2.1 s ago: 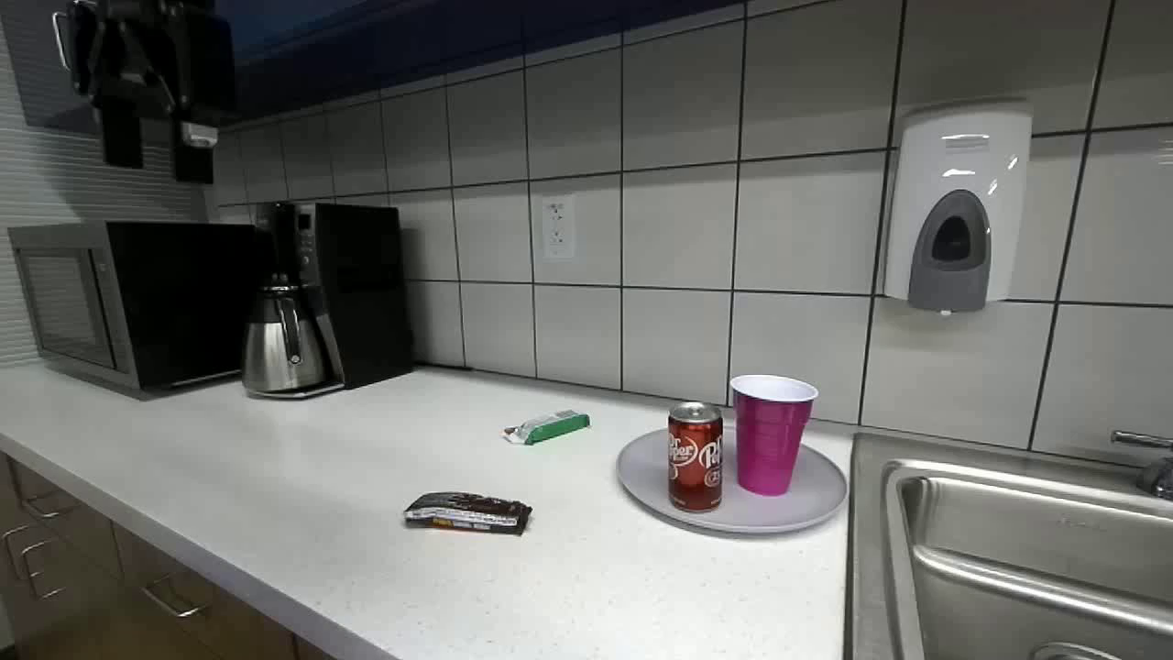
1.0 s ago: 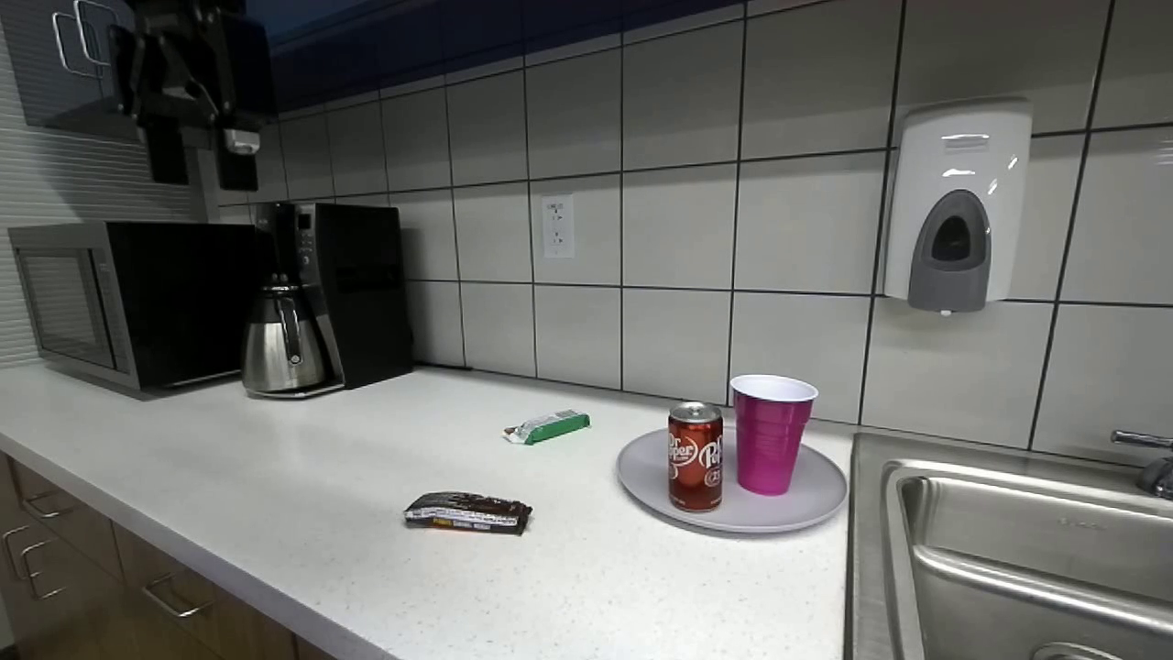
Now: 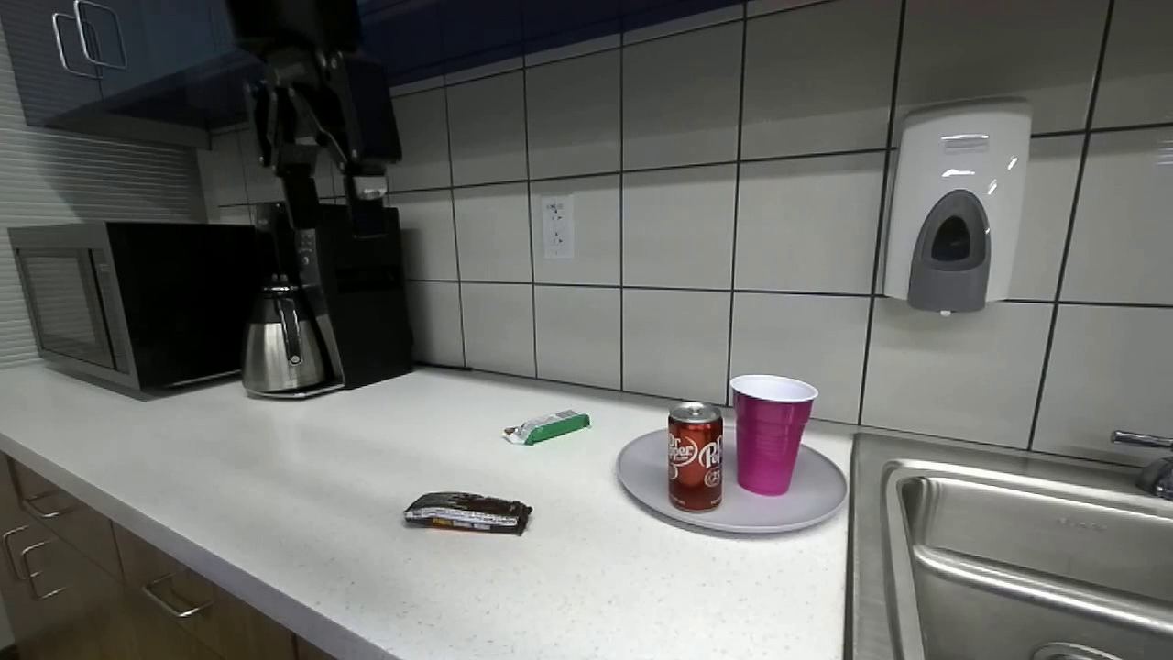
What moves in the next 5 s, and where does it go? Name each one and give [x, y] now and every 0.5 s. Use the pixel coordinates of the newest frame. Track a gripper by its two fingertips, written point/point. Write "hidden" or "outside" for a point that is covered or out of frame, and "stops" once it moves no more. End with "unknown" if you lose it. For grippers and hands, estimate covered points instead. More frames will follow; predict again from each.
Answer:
gripper: [376, 231]/[312, 226] [424, 242]/[358, 236] [489, 266]/[422, 258] [557, 304]/[487, 296] [625, 332]/[549, 323] [670, 359]/[593, 347] [699, 376]/[624, 363] [714, 402]/[641, 389] [726, 412]/[656, 399] [731, 429]/[662, 415] [728, 446]/[660, 430]

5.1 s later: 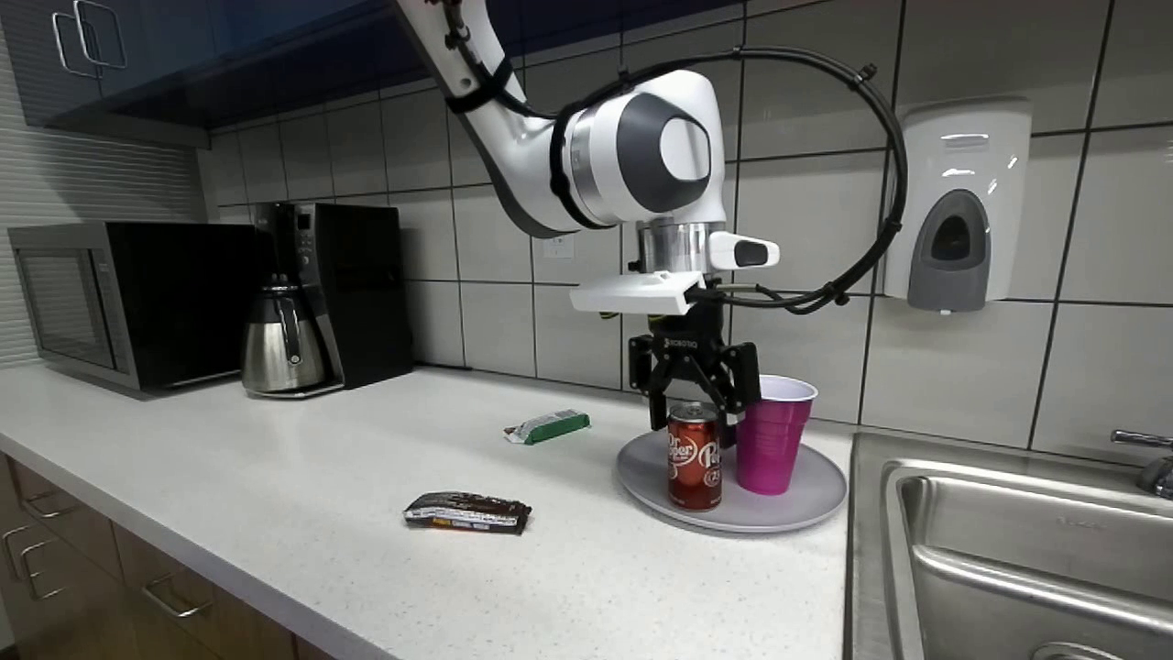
red Dr Pepper can: [695, 457] [691, 450] [688, 444] [676, 438] [648, 437] [614, 467] [580, 496] [572, 536] [567, 553] stops
gripper: [728, 447]/[660, 431] [718, 451]/[672, 440] [714, 449]/[669, 437] [701, 428]/[657, 416] [670, 425]/[625, 411] [627, 446]/[582, 429] [596, 486]/[551, 464] [591, 528]/[548, 500] [606, 528]/[543, 486] [631, 478]/[566, 443] [684, 421]/[615, 395]

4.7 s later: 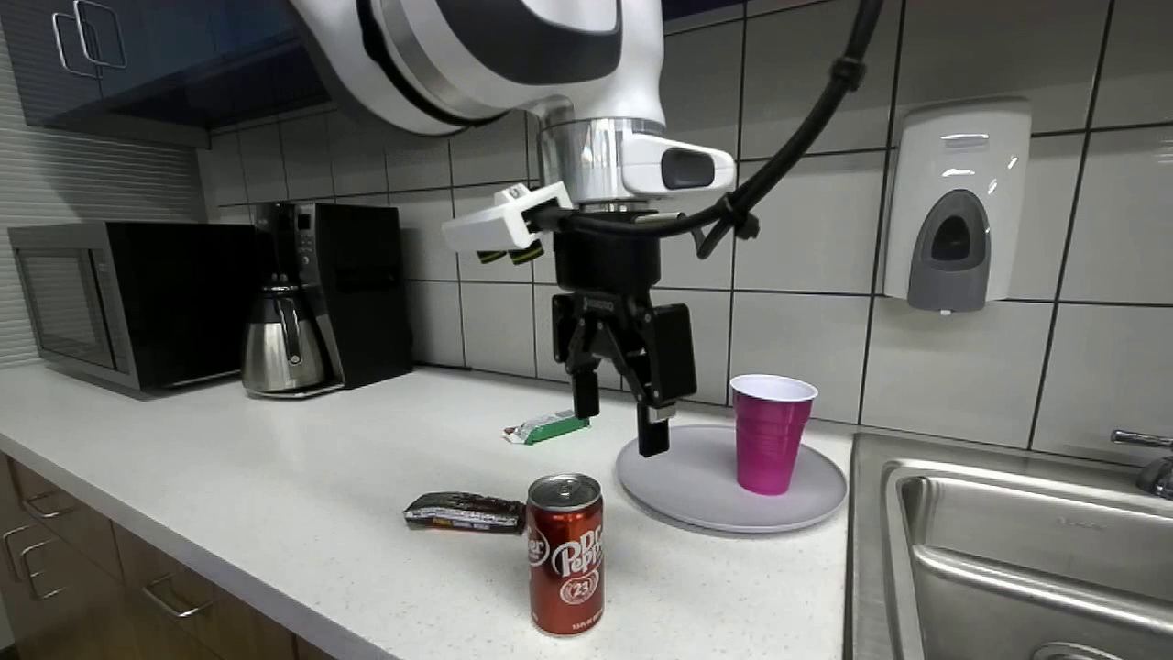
magenta plastic cup: [770, 433] [770, 433] [770, 433] [770, 433] [770, 433] [770, 433] [770, 433] [777, 432] [785, 426] [781, 414] [773, 409]
gripper: [655, 449]/[588, 418] [714, 397]/[641, 375] [765, 366]/[691, 351] [809, 376]/[739, 362] [841, 397]/[772, 381] [851, 418]/[784, 400] [849, 428]/[785, 410] [832, 431]/[804, 422] [820, 421]/[816, 420] [817, 403]/[813, 402] [813, 397]/[808, 396]

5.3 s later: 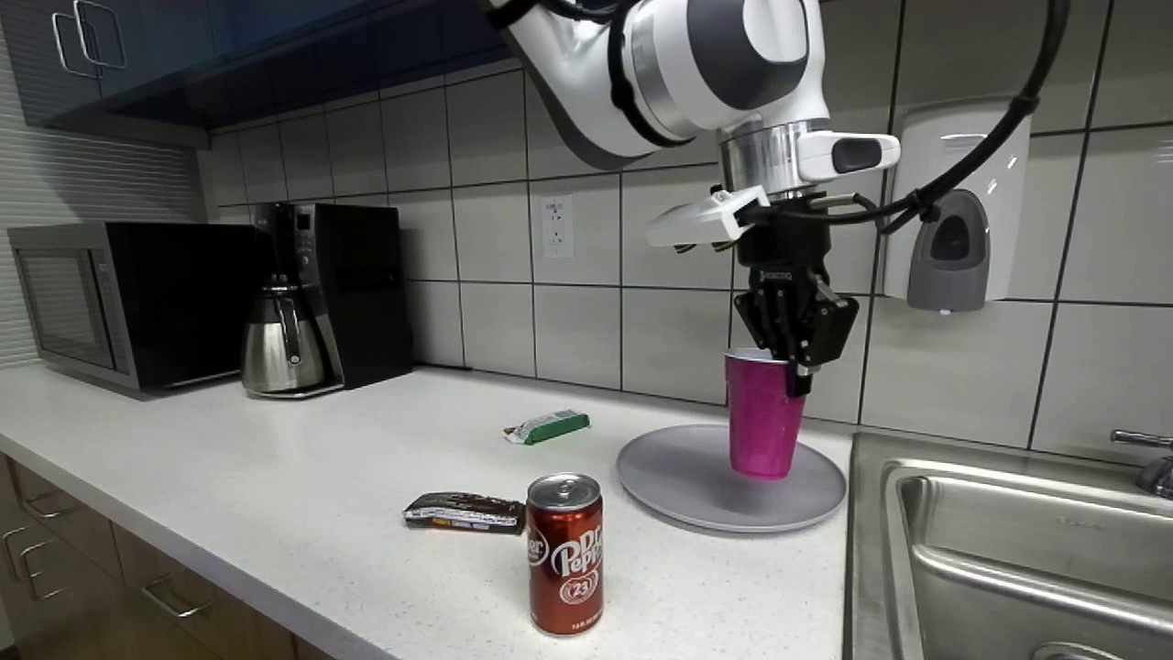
magenta plastic cup: [764, 412] [724, 422] [697, 429] [718, 445] [743, 460] [766, 479] [779, 506] [775, 531] [775, 551] [795, 552] [797, 552]
gripper: [802, 400]/[798, 399] [761, 408]/[757, 407] [729, 415]/[725, 413] [753, 434]/[749, 431] [779, 448]/[774, 445] [807, 473]/[802, 469] [822, 505]/[817, 502] [818, 529]/[813, 525] [840, 542]/[799, 512] [872, 521]/[782, 467] [881, 447]/[784, 410]

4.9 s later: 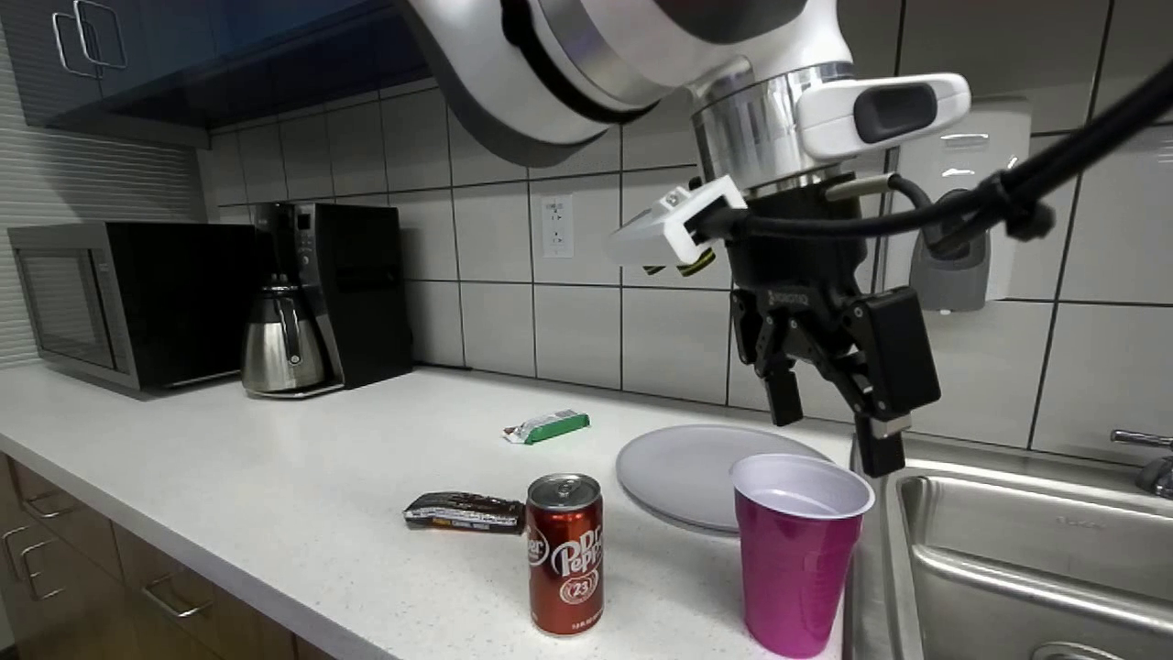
gripper: [886, 470]/[789, 427] [820, 399]/[735, 375] [719, 368]/[652, 355] [643, 351]/[585, 345] [589, 349]/[540, 343] [555, 351]/[520, 341] [531, 355]/[508, 342] [518, 370]/[499, 357] [526, 381]/[507, 371] [538, 394]/[520, 383] [540, 404]/[525, 390]

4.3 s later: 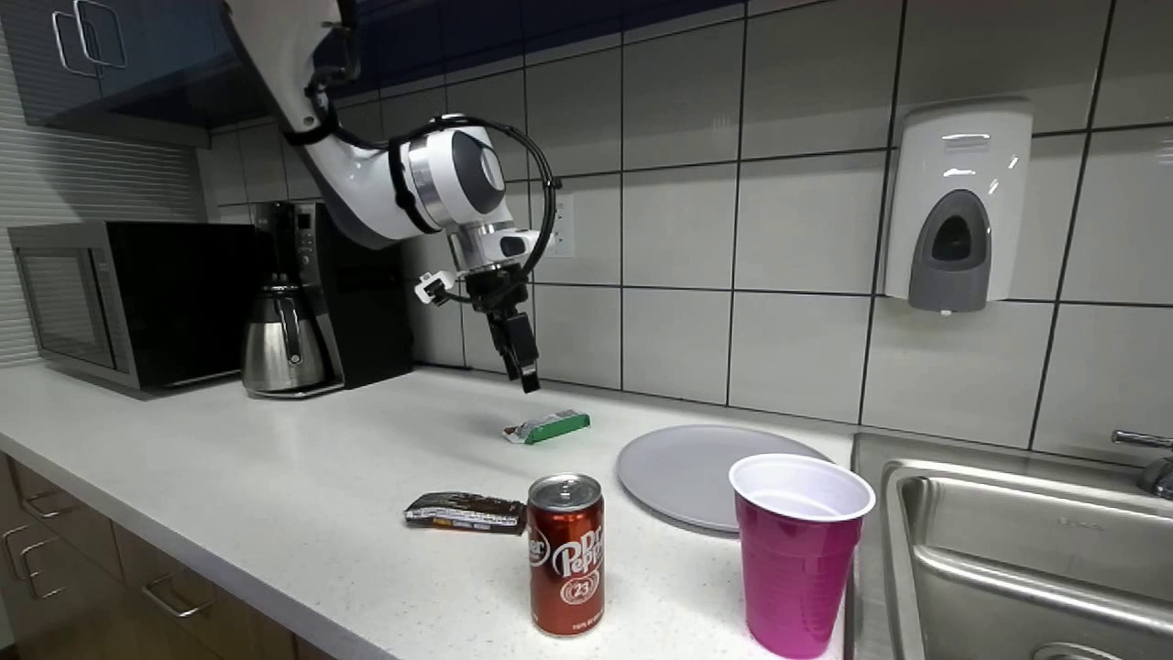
gripper: [534, 390]/[515, 380] [540, 401]/[525, 389] [542, 406]/[528, 393] [547, 406]/[529, 395] [548, 404]/[529, 395] [548, 404]/[529, 394] [549, 405]/[530, 395] [543, 410]/[525, 396] [547, 420]/[530, 404] [553, 422]/[535, 406] [556, 425]/[537, 408]

